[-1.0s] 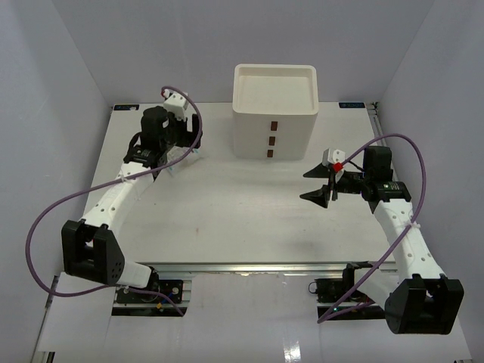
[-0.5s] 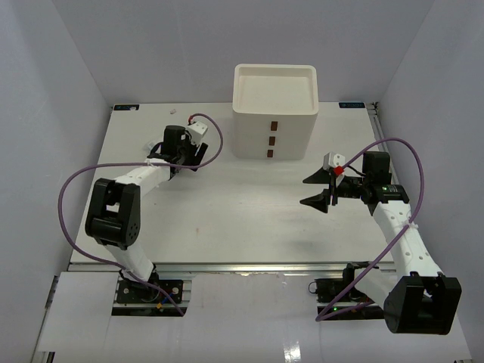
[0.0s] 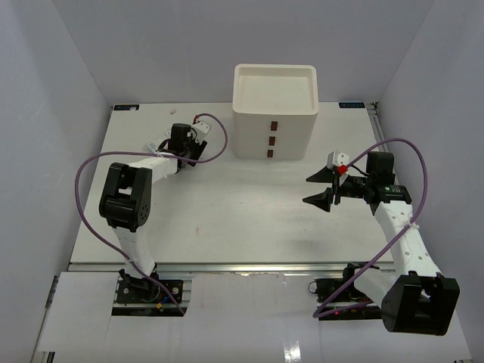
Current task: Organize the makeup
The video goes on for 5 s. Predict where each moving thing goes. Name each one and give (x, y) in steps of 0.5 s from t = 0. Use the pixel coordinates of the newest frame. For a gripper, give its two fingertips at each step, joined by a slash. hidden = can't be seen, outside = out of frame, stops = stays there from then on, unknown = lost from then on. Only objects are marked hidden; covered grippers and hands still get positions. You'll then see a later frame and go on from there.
white packet with blue print: (182, 157) (182, 157) (183, 153) (207, 110) (257, 99) (299, 90) (299, 95) stops
robot's left gripper: (182, 149)/(194, 156) (186, 152)/(189, 154) (185, 151)/(187, 151) (207, 108)/(209, 108) (286, 82)/(288, 83) (293, 80)/(299, 81) (283, 72)/(302, 74) (175, 87)/(197, 85) (145, 158)/(160, 149) (163, 137)/(182, 139) (161, 140)/(175, 144)
robot's right gripper: (302, 198)/(306, 179) (305, 197)/(309, 178) (307, 197)/(312, 178) (308, 197)/(312, 178) (308, 197)/(314, 178) (310, 196)/(316, 177) (311, 196)/(317, 178) (312, 196)/(318, 178) (313, 191)/(323, 174) stops

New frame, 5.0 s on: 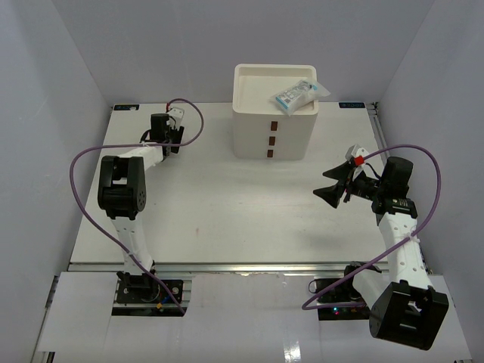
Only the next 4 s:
white packet with blue print: (167, 143) (170, 129) (182, 111) (253, 84) (273, 82) (269, 86) stops
robot's left gripper: (161, 140)/(174, 144) (165, 143)/(168, 144) (176, 107)/(180, 107) (253, 86)/(256, 87) (260, 81)/(271, 83) (248, 80)/(269, 86) (197, 159)/(219, 170) (202, 177)/(222, 189) (203, 178)/(222, 191)
robot's right gripper: (313, 190)/(323, 173) (313, 190)/(323, 173) (313, 190)/(323, 173) (313, 190)/(323, 174) (314, 190)/(324, 174) (315, 190)/(326, 173) (331, 184)/(349, 170) (341, 189)/(364, 182) (353, 189)/(376, 186)

